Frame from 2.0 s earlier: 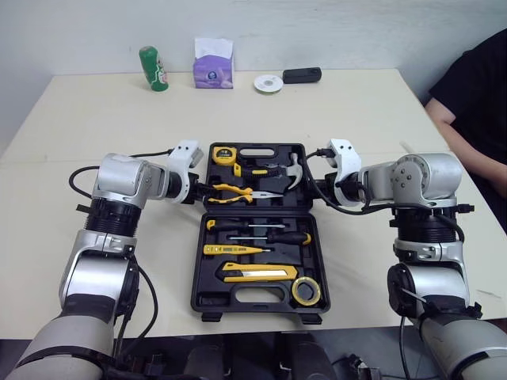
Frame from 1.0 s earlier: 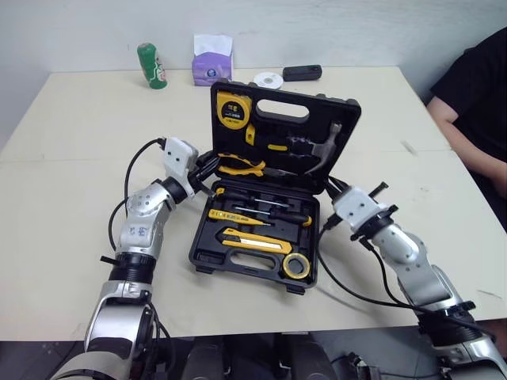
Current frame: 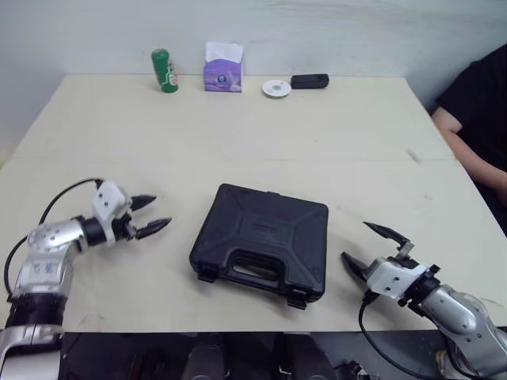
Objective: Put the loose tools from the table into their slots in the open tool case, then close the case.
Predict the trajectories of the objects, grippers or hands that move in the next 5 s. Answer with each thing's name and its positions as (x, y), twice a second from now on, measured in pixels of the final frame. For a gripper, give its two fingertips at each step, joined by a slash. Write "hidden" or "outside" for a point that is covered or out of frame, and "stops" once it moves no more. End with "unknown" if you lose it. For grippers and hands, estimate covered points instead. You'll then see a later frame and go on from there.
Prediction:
black plastic tool case: (261, 242) (263, 243) (265, 243) (263, 241) (274, 234) (283, 229) (284, 228) (285, 227) (286, 228) (285, 232) (284, 237)
left gripper: (157, 197)/(172, 219) (190, 189)/(199, 203) (224, 180)/(225, 186) (225, 181)/(225, 185) (217, 199)/(217, 204) (231, 206)/(231, 211) (277, 190)/(277, 196) (324, 174)/(323, 180) (342, 205)/(340, 209) (344, 217)/(342, 221) (342, 226)/(341, 230)
right gripper: (363, 222)/(341, 253) (341, 266)/(329, 285) (319, 309)/(317, 316) (310, 303)/(309, 307) (319, 274)/(318, 278) (333, 254)/(331, 258) (348, 249)/(345, 252) (363, 244)/(359, 247) (352, 246)/(348, 249) (350, 243)/(346, 247) (351, 240)/(347, 243)

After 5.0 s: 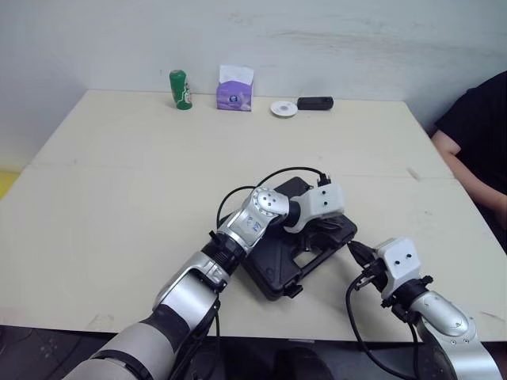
left gripper: (342, 226)/(341, 230) (342, 226)/(341, 230) (341, 226)/(339, 230) (341, 226)/(340, 230) (335, 232)/(333, 236) (316, 246)/(313, 250) (299, 257)/(296, 261) (281, 267)/(280, 271) (282, 267)/(280, 271) (281, 267)/(279, 271) (258, 254)/(260, 262)
right gripper: (351, 240)/(347, 243) (351, 237)/(348, 240) (346, 238)/(342, 241) (343, 243)/(340, 246) (346, 255)/(342, 259) (336, 269)/(333, 273) (315, 283)/(312, 287) (293, 296)/(292, 301) (285, 292)/(284, 297) (284, 287)/(282, 292) (312, 268)/(308, 280)

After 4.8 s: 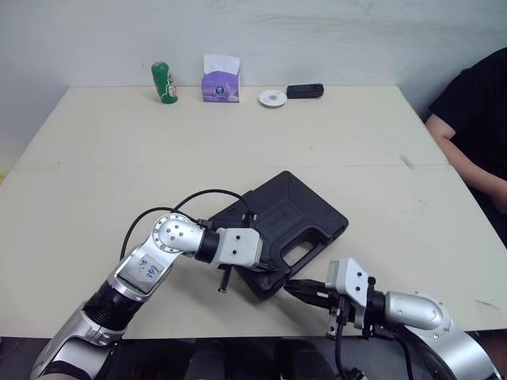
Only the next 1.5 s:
black plastic tool case: (276, 233) (280, 231) (284, 230) (286, 229)
left gripper: (280, 267)/(278, 271) (226, 236)/(232, 250) (173, 205)/(187, 229) (141, 187)/(159, 216)
right gripper: (285, 282)/(284, 287) (353, 248)/(344, 268) (420, 214)/(404, 250) (460, 193)/(440, 238)

